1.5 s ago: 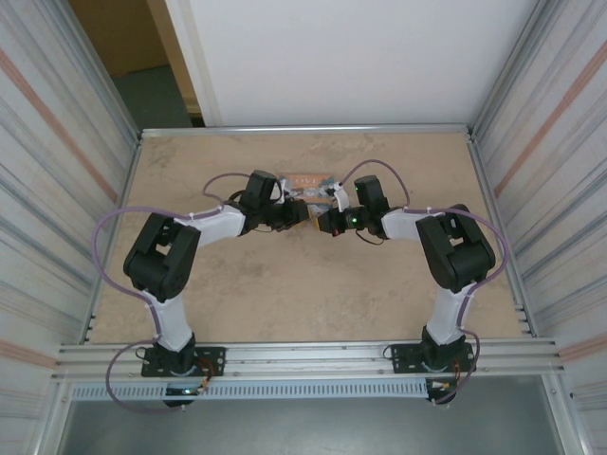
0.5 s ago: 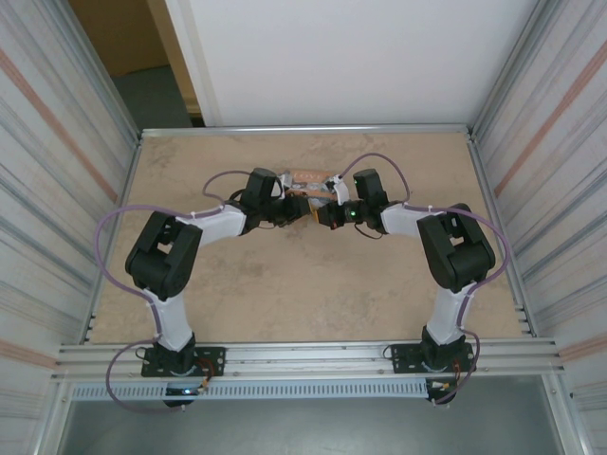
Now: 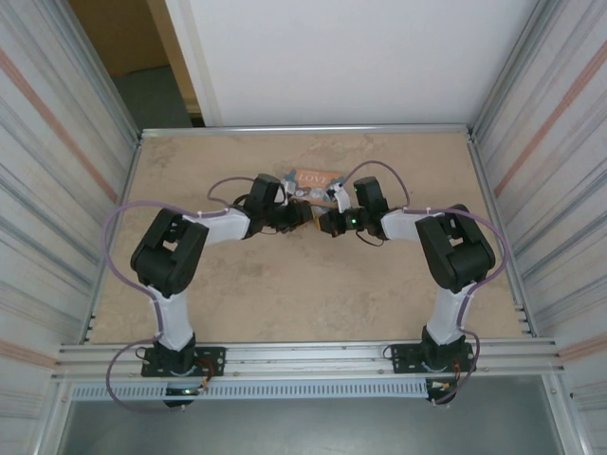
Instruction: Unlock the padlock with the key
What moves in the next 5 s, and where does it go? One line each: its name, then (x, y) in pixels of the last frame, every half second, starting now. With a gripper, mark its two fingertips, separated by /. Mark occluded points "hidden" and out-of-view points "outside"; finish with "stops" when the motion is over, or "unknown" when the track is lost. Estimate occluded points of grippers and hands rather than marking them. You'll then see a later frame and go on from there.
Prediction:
orange LOVE tin box: (312, 192) (309, 195) (306, 198) (303, 200) (300, 203) (297, 205) (296, 206) (296, 205) (296, 205) (296, 207) (295, 210)
small blue padlock: (310, 216) (309, 220) (309, 224) (306, 227) (302, 229) (298, 231) (296, 232) (296, 232) (295, 232) (293, 233) (289, 234)
small silver key: hidden hidden (315, 231) (312, 232) (308, 234) (304, 235) (303, 236) (303, 236) (302, 237) (300, 238) (296, 237)
robot's left gripper: (311, 221)/(315, 219) (308, 234)/(316, 229) (283, 228)/(292, 222) (265, 245)/(273, 237) (269, 244)/(275, 234) (280, 247)/(284, 238) (294, 242)/(295, 234) (297, 234)/(298, 229) (297, 231)/(298, 229) (296, 234)/(296, 232) (291, 232)/(291, 230)
robot's right gripper: (315, 222)/(315, 222) (316, 231)/(316, 231) (316, 232)/(316, 232) (311, 235)/(311, 235) (306, 239)/(306, 239) (303, 239)/(303, 239) (302, 239)/(302, 239) (301, 238)/(301, 238) (301, 237)/(302, 237) (311, 236)/(316, 238) (315, 217)/(329, 217)

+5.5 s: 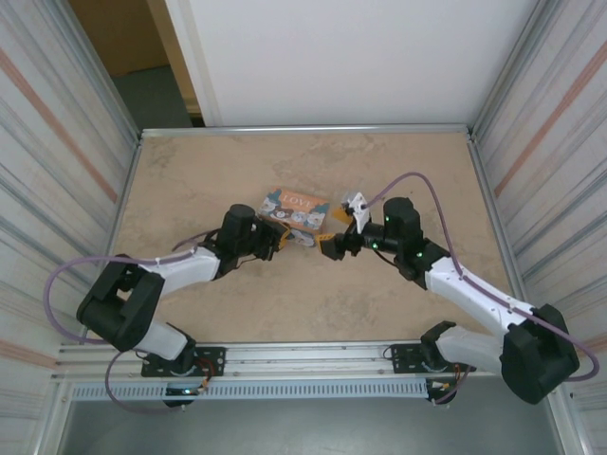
orange LOVE tin box: (294, 215) (294, 220) (293, 221) (293, 223) (293, 223) (293, 222) (293, 220) (294, 218) (295, 216) (300, 210) (309, 200)
small blue padlock: (286, 237) (285, 241) (282, 244) (281, 246) (280, 246) (280, 246) (280, 244) (281, 241) (284, 240) (293, 236) (310, 227)
robot's left gripper: (289, 235)/(289, 233) (289, 240)/(290, 238) (285, 245)/(286, 243) (285, 246)/(286, 244) (286, 245)/(287, 243) (285, 245)/(286, 243) (285, 243)/(286, 241) (284, 240)/(285, 238) (283, 239)/(284, 237) (295, 239)/(296, 236) (306, 243)/(311, 232)
robot's right gripper: (316, 236)/(332, 214) (312, 255)/(323, 225) (298, 257)/(301, 237) (293, 254)/(295, 244) (291, 249)/(292, 245) (291, 247)/(291, 247) (290, 245)/(290, 245) (290, 242)/(290, 242) (290, 240)/(290, 240) (302, 240)/(302, 240) (317, 235)/(317, 235)

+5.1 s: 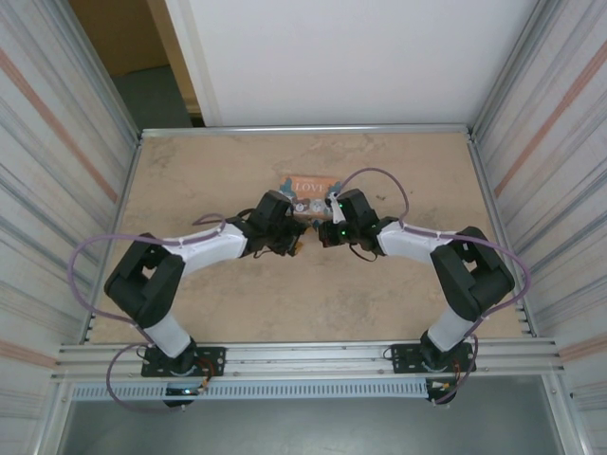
small blue padlock: (314, 225) (328, 223) (331, 225) (328, 227) (327, 227) (327, 227) (327, 227) (326, 224) stops
robot's left gripper: (302, 244)/(309, 232) (268, 225)/(281, 213) (250, 221)/(265, 209) (240, 219)/(257, 207) (230, 213)/(256, 203) (242, 211)/(261, 202) (272, 204)/(285, 196) (289, 202)/(301, 195) (292, 206)/(305, 199) stops
robot's right gripper: (320, 232)/(320, 232) (334, 233)/(334, 233) (336, 232)/(338, 232) (338, 236)/(347, 237) (337, 224)/(360, 229) (332, 218)/(351, 225) (324, 210)/(339, 216) (320, 210)/(335, 215) (323, 206)/(335, 210) (326, 211)/(333, 213) (328, 213)/(332, 215)

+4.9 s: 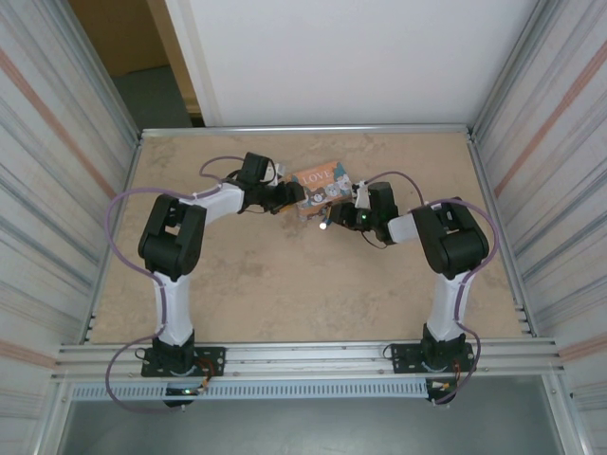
small blue padlock: (326, 221) (326, 220) (325, 217) (323, 213) (325, 210) (327, 208) (334, 207) (345, 207) (351, 211) (358, 218) (358, 249)
small silver key: (322, 226) (322, 225) (321, 221) (320, 217) (320, 214) (322, 212) (329, 211) (340, 211) (347, 215) (355, 223) (357, 256)
robot's left gripper: (293, 205)/(305, 199) (293, 205)/(305, 199) (294, 205)/(306, 199) (295, 205)/(307, 199) (295, 205)/(307, 199) (295, 206)/(307, 200) (295, 208)/(307, 202) (293, 210)/(306, 204) (275, 205)/(289, 200) (251, 217)/(266, 216) (231, 221)/(248, 222)
robot's right gripper: (328, 213)/(332, 215) (327, 212)/(331, 213) (326, 209)/(329, 211) (327, 205)/(329, 206) (329, 204)/(329, 204) (333, 202)/(333, 202) (339, 203)/(339, 203) (351, 203)/(351, 203) (356, 204)/(356, 204) (363, 213)/(363, 213) (362, 243)/(362, 243)

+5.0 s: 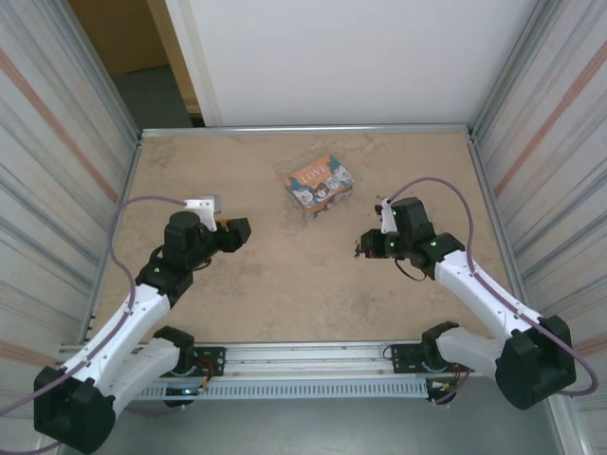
small blue padlock: (358, 249) (359, 278) (357, 285) (352, 287) stops
small silver key: (357, 256) (359, 284) (356, 292) (352, 294) stops
robot's left gripper: (231, 221)/(249, 222) (223, 224)/(242, 224) (220, 225)/(240, 225) (218, 225)/(239, 224) (218, 225)/(239, 225) (217, 227)/(239, 226) (215, 227)/(239, 226) (210, 227)/(239, 225) (203, 234)/(233, 231) (182, 222)/(215, 217) (171, 222)/(206, 215)
robot's right gripper: (362, 242)/(362, 242) (361, 270)/(361, 270) (355, 278)/(355, 278) (350, 279)/(350, 279) (346, 279)/(349, 279) (346, 279)/(350, 278) (345, 274)/(355, 272) (347, 262)/(367, 259) (359, 251)/(389, 248) (378, 231)/(410, 231) (403, 215)/(434, 222)

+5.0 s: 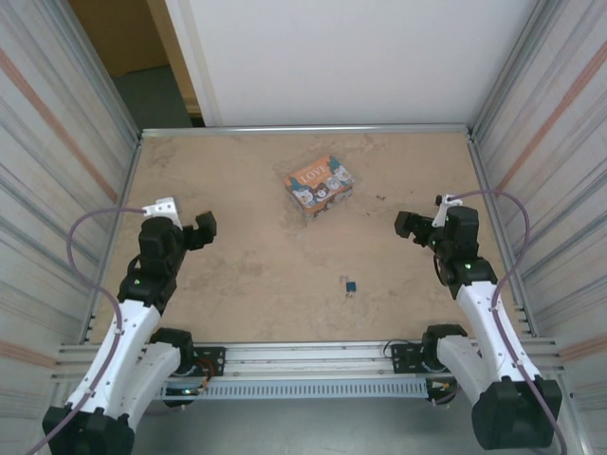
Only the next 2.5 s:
robot's left gripper: (171, 222)/(206, 215) (167, 219)/(202, 211) (160, 225)/(195, 216) (164, 223)/(198, 215) (175, 219)/(208, 217) (182, 209)/(214, 208)
robot's right gripper: (403, 215)/(435, 222) (416, 211)/(447, 220) (412, 215)/(442, 222) (407, 212)/(438, 215) stops

